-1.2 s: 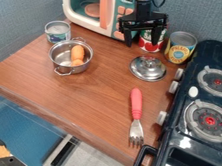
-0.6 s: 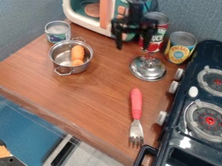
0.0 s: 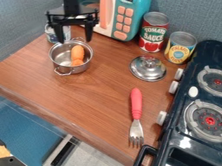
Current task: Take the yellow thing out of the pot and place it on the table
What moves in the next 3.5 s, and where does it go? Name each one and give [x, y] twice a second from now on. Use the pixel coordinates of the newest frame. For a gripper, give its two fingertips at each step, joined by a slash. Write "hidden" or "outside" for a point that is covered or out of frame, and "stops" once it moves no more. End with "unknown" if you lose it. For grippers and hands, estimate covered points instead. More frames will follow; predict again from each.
yellow-orange toy shrimp: [77, 57] [77, 57] [77, 57] [78, 57] [79, 56] [76, 39] [93, 61] [105, 89]
black robot gripper: [61, 43]/[88, 42] [52, 46]/[79, 44] [62, 58]/[85, 56] [70, 64]/[86, 63] [73, 63]/[86, 62] [69, 44]/[85, 43] [85, 65]/[102, 67] [97, 92]/[113, 95]

